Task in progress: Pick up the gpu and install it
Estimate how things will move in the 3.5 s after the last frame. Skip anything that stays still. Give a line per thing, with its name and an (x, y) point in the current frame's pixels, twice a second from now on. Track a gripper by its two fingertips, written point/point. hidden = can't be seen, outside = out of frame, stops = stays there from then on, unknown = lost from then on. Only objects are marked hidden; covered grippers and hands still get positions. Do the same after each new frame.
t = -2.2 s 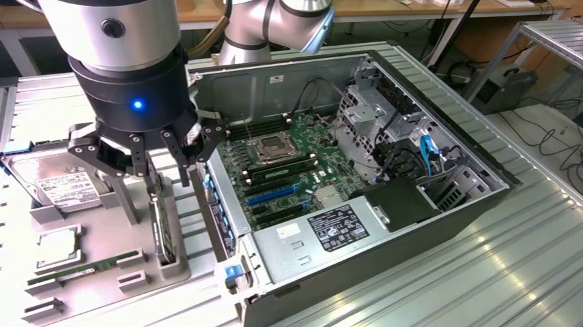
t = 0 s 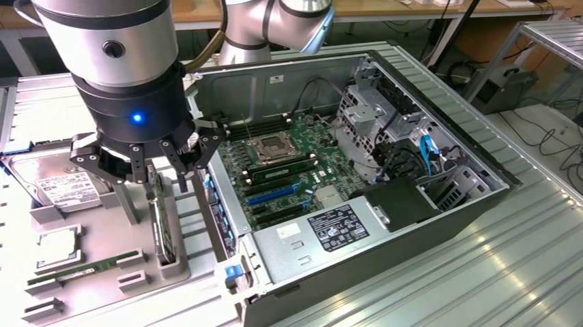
gripper: (238, 169)/(213, 172) (236, 170)/(211, 173) (235, 172)/(210, 174) (233, 173)/(208, 175) (231, 174)/(207, 177) (230, 175)/(205, 178) stops

